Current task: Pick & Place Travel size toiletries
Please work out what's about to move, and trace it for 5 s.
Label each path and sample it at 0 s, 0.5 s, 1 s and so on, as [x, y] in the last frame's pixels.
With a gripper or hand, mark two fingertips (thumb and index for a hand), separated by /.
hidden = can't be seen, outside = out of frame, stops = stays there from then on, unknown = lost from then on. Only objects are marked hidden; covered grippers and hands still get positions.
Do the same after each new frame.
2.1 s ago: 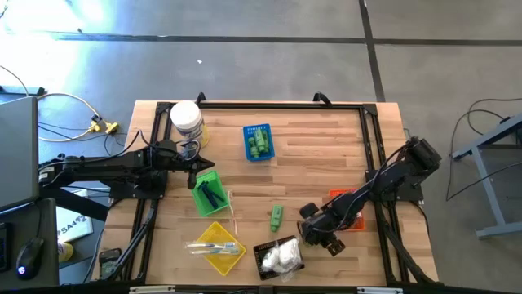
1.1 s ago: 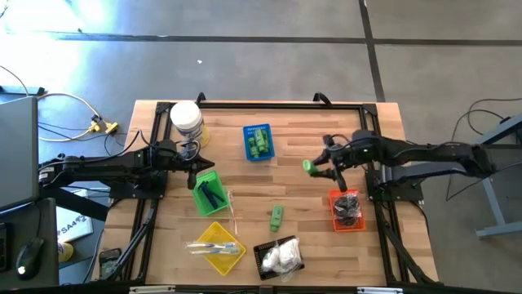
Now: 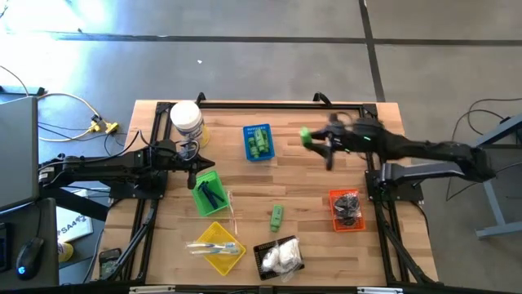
small green toiletry bottle: [306, 136] [262, 125] [261, 128] [260, 131] [256, 135] [254, 138] stops
robot's right gripper: [303, 144]/[304, 137] [262, 131]/[264, 126] [248, 135]/[251, 134] [259, 133]/[264, 131] [255, 142]/[259, 139] [252, 144]/[259, 138] [254, 130]/[259, 123] [305, 101]/[305, 100] [344, 133]/[344, 133] [327, 148]/[327, 148] [322, 155]/[322, 155]

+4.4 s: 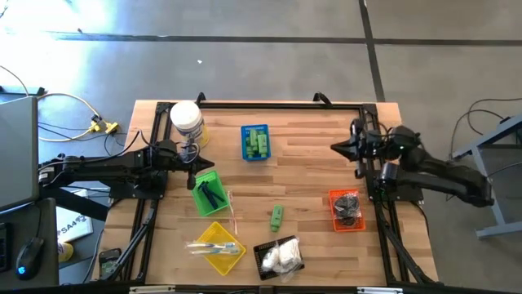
wrapped pink toothbrush: [232, 212] [232, 212] [232, 212] [232, 212] [232, 212] [233, 211] [233, 210] [233, 209] [258, 200] [248, 174] [240, 170]
robot's left gripper: [214, 165]/[214, 165] [215, 163]/[215, 163] [237, 162]/[237, 162] [243, 199]/[239, 203] [238, 208]/[231, 212] [234, 212]/[227, 215] [238, 215]/[234, 217] [243, 212]/[241, 213] [251, 201]/[250, 202] [249, 178]/[248, 179] [229, 184]/[228, 186]
robot's right gripper: [330, 147]/[330, 147] [323, 154]/[323, 154] [323, 150]/[323, 150] [322, 153]/[322, 153] stops

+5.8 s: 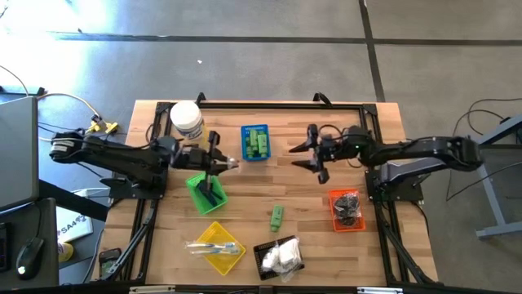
wrapped pink toothbrush: [228, 163] [250, 160] [263, 161] [268, 161] [269, 161] [273, 159] [277, 156] stops
robot's left gripper: [238, 163]/[238, 165] [263, 160]/[263, 161] [276, 161]/[276, 163] [278, 161]/[278, 163] [277, 162]/[276, 169] [261, 157]/[258, 175] [263, 155]/[261, 172] [275, 154]/[271, 170] [275, 143]/[272, 159] [273, 147]/[272, 156] [270, 152]/[269, 153]
robot's right gripper: [292, 162]/[290, 152] [272, 167]/[269, 150] [271, 169]/[268, 152] [270, 163]/[269, 157] [270, 163]/[270, 162] [271, 162]/[270, 162] [278, 159]/[278, 157] stops

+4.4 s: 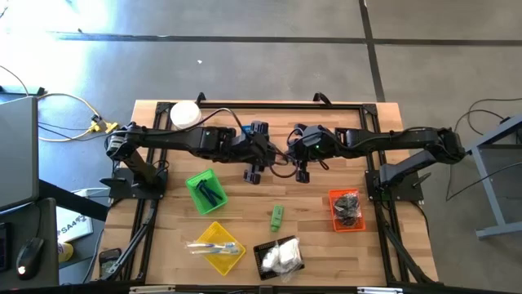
wrapped pink toothbrush: [279, 154] [277, 153] [267, 165] [246, 194] [225, 224] [213, 242] stops
robot's left gripper: [274, 145]/[273, 157] [270, 152]/[270, 153] [262, 150]/[262, 152] [229, 158]/[229, 159] [201, 215]/[200, 216] [195, 235]/[195, 236] [201, 239]/[200, 240] [204, 241]/[204, 242] [206, 237]/[204, 244] [209, 234]/[203, 251] [205, 230]/[196, 251]
robot's right gripper: [280, 159]/[280, 157] [279, 158]/[279, 156] [278, 158]/[278, 150] [293, 162]/[292, 152] [310, 169]/[309, 166] [329, 162]/[329, 161] [336, 161]/[336, 161] stops

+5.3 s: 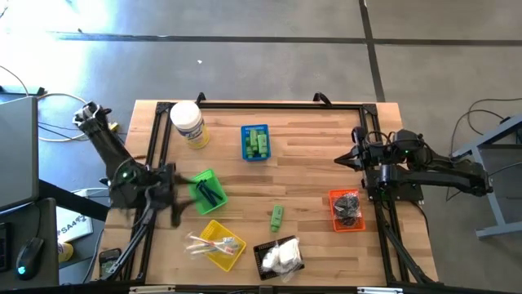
robot's left gripper: [203, 187]/[204, 202] [222, 149]/[223, 149] [214, 149]/[214, 149] [214, 156]/[214, 156] [213, 163]/[213, 163] stops
robot's right gripper: [334, 161]/[334, 161] [334, 155]/[334, 155] [346, 151]/[346, 151] [335, 148]/[335, 148] [331, 151]/[331, 150] [323, 148]/[323, 148] [293, 165]/[292, 159] [279, 196]/[270, 186] [283, 214]/[271, 209] stops

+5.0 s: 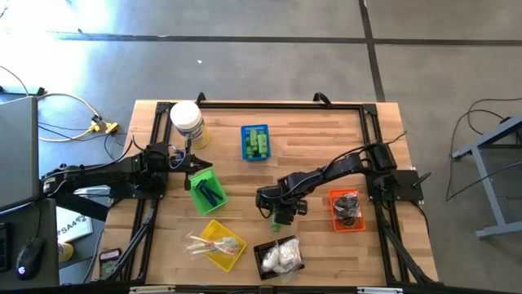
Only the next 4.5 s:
small green toiletry bottle: [277, 218] [276, 217] [273, 200] [274, 173] [268, 147] [258, 141] [255, 142] [255, 144] [249, 145] [248, 145]
human hand: outside outside outside outside outside [272, 292]/[269, 289] [266, 288]/[264, 284] [265, 287]/[263, 282] [267, 284]/[265, 278] [292, 292]/[294, 287]
robot's right gripper: [282, 213]/[271, 211] [279, 209]/[272, 208] [271, 194]/[265, 192] [283, 176]/[277, 171] [272, 139]/[267, 134] [260, 133]/[254, 131] [256, 134]/[251, 133] [257, 139]/[251, 137] [259, 136]/[252, 134] [254, 112]/[252, 103]

